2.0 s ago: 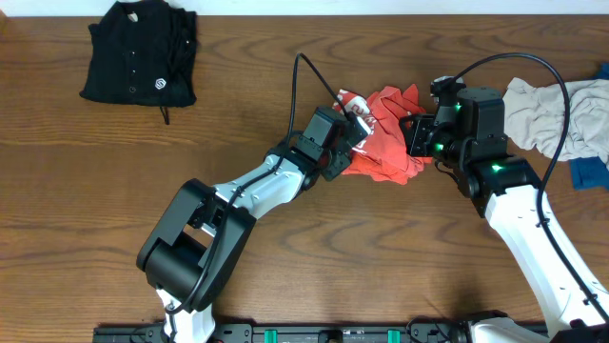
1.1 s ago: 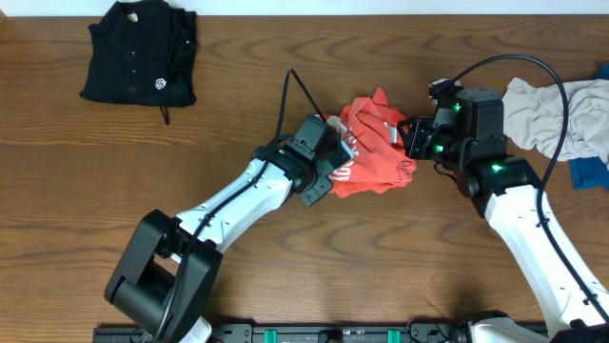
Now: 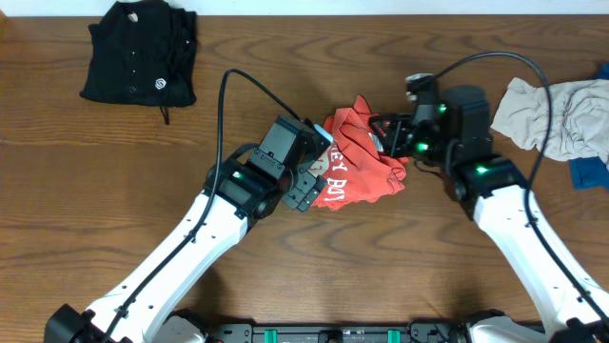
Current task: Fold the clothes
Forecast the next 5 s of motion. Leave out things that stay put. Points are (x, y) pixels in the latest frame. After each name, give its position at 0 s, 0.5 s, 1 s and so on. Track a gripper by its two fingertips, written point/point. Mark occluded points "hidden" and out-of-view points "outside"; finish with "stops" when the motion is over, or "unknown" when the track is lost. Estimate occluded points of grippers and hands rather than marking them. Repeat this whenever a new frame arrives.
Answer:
red printed t-shirt: (357, 158) (352, 163) (363, 161) (369, 159) stops
robot's left gripper: (282, 153)/(316, 182) (293, 156)/(314, 167) (313, 168)/(330, 177) (315, 175)/(331, 184) (336, 149)/(353, 160) (338, 160)/(354, 169) stops
robot's right gripper: (365, 122)/(370, 122) (324, 149)/(326, 149) (356, 162)/(361, 163) (374, 152)/(381, 152) (370, 108)/(377, 108) (358, 116)/(364, 116) (368, 134)/(376, 134) (382, 133)/(382, 133) (380, 131)/(394, 129) (377, 129)/(390, 124) (371, 142)/(383, 136)

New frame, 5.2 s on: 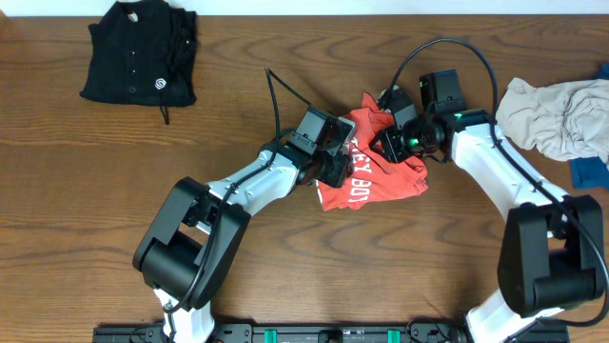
red printed t-shirt: (369, 158) (369, 158) (370, 157) (378, 155) (383, 153) (384, 152) (384, 152) (383, 152) (380, 150) (369, 150) (372, 151)
robot's left gripper: (337, 162)/(353, 170) (337, 162)/(353, 170) (337, 162)/(353, 170) (328, 163)/(344, 171) (322, 161)/(339, 168) (344, 141)/(360, 150) (345, 151)/(360, 160) (338, 150)/(354, 157) (333, 148)/(350, 154) (317, 152)/(335, 158) (318, 159)/(336, 164)
robot's right gripper: (371, 146)/(382, 140) (375, 144)/(375, 144) (390, 133)/(390, 133) (420, 126)/(420, 126) (425, 127)/(440, 123) (406, 89)/(417, 86) (384, 117)/(388, 116) (379, 119)/(390, 117) (396, 105)/(420, 102) (386, 122)/(412, 115) (362, 168)/(383, 164)

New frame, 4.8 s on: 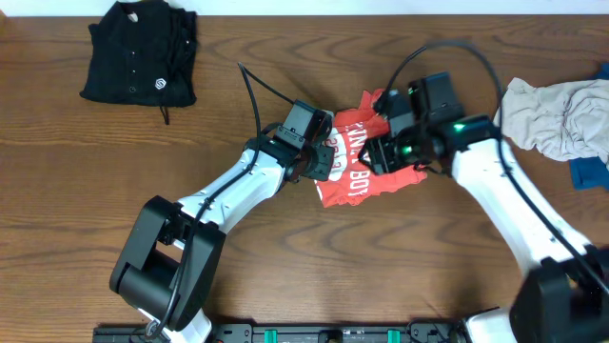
red printed t-shirt: (368, 151) (379, 151) (383, 150) (380, 149) (376, 147) (376, 147) (376, 146) (376, 145) (360, 149) (355, 150) (355, 150)
robot's left gripper: (315, 157)/(333, 162) (327, 165)/(344, 170) (348, 179)/(364, 186) (344, 181)/(358, 187) (335, 177)/(350, 180) (335, 176)/(350, 180) (335, 176)/(349, 180) (331, 176)/(345, 179) (297, 175)/(313, 176) (267, 156)/(300, 156) (281, 164)/(312, 161)
robot's right gripper: (360, 159)/(383, 152) (374, 165)/(397, 163) (372, 164)/(393, 163) (389, 150)/(410, 150) (409, 132)/(433, 133) (397, 140)/(399, 141) (391, 157)/(393, 157) (409, 151)/(412, 152) (439, 133)/(444, 134) (439, 122)/(462, 128) (427, 124)/(456, 130)

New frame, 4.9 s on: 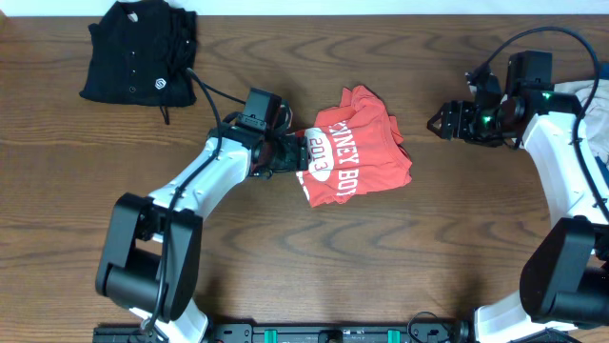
red printed t-shirt: (355, 150) (355, 150) (356, 150) (356, 151) (341, 159) (325, 167) (315, 171) stops
robot's left gripper: (280, 161)/(311, 159) (286, 165)/(316, 161) (298, 161)/(326, 156) (313, 163)/(320, 161) (312, 175)/(313, 175) (253, 190)/(271, 181) (247, 193)/(278, 175) (265, 191)/(296, 177) (267, 192)/(298, 178) (279, 193)/(279, 193) (263, 203)/(264, 202)
robot's right gripper: (429, 124)/(457, 130) (426, 125)/(456, 131) (424, 123)/(457, 130) (406, 130)/(439, 136) (383, 126)/(415, 126) (352, 131)/(383, 123) (328, 138)/(357, 126) (334, 143)/(356, 133) (334, 147)/(358, 137) (340, 146)/(353, 140) (335, 162)/(347, 157)

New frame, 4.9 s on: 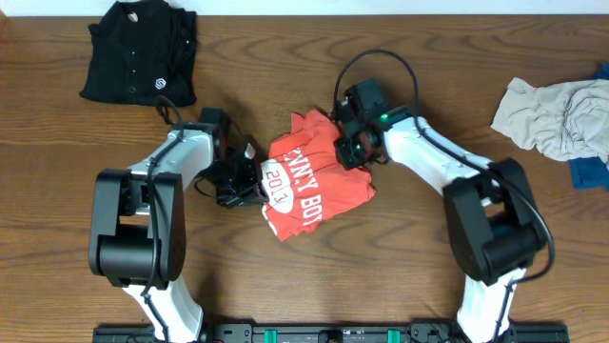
red printed t-shirt: (315, 175) (308, 173) (306, 171) (316, 170) (323, 170) (328, 170) (320, 172) (307, 174) stops
robot's left gripper: (266, 202)/(267, 201) (257, 188)/(258, 188) (261, 174)/(262, 174) (295, 168)/(296, 168) (312, 166)/(313, 166) (324, 164)/(325, 164) (316, 165)/(317, 165) (249, 171)/(287, 165) (232, 181)/(274, 171) (244, 190)/(281, 176) (252, 190)/(287, 175)
robot's right gripper: (338, 160)/(350, 155) (331, 162)/(342, 157) (328, 164)/(339, 159) (327, 164)/(339, 159) (327, 164)/(340, 159) (328, 164)/(340, 159) (328, 165)/(341, 159) (327, 166)/(358, 156) (330, 166)/(361, 155) (331, 169)/(363, 158) (338, 165)/(370, 156)

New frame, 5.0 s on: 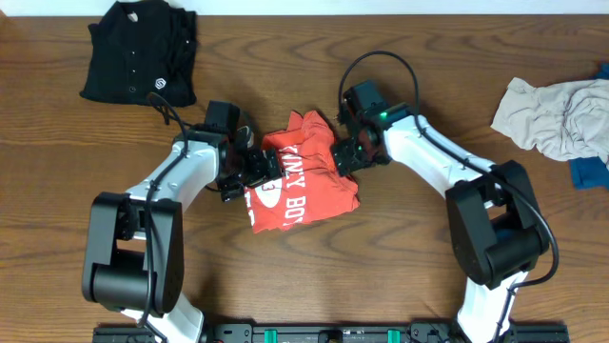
red printed t-shirt: (303, 174) (315, 173) (327, 171) (331, 162) (308, 107) (245, 71) (209, 43) (174, 31) (146, 52) (130, 57) (137, 56)
robot's left gripper: (252, 190)/(287, 175) (271, 182)/(301, 168) (292, 178)/(292, 178) (293, 160)/(294, 160) (276, 90)/(277, 90) (219, 54)/(220, 54) (176, 17)/(177, 18) (115, 13)/(116, 13) (82, 57)/(87, 56) (76, 47)/(79, 47) (83, 25)/(84, 24)
robot's right gripper: (338, 165)/(370, 156) (345, 157)/(378, 151) (358, 149)/(388, 150) (365, 152)/(395, 154) (366, 157)/(396, 159) (367, 160)/(397, 163) (368, 162)/(397, 165) stops

